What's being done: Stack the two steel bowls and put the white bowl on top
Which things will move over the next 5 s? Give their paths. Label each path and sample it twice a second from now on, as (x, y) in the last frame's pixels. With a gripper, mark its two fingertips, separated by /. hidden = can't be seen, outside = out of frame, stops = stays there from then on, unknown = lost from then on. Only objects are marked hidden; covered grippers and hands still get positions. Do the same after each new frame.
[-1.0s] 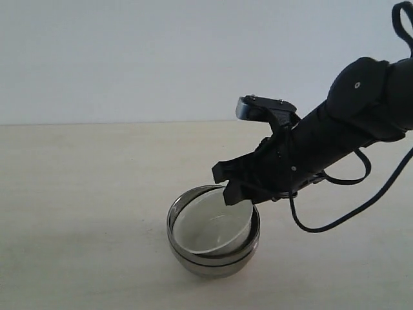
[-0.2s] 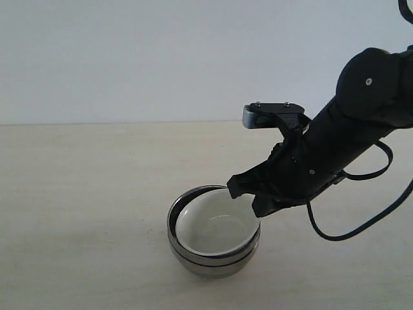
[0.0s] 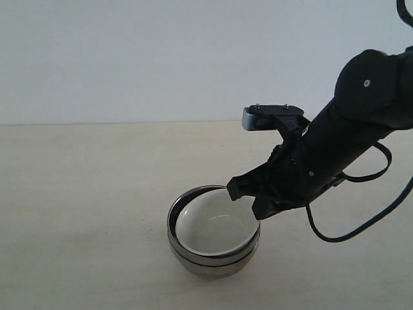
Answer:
robot's right gripper: (256, 213)/(257, 213) (255, 220)/(255, 220) (264, 164)/(264, 164) (313, 179)/(313, 179) (313, 185)/(313, 185) outside outside outside outside outside outside

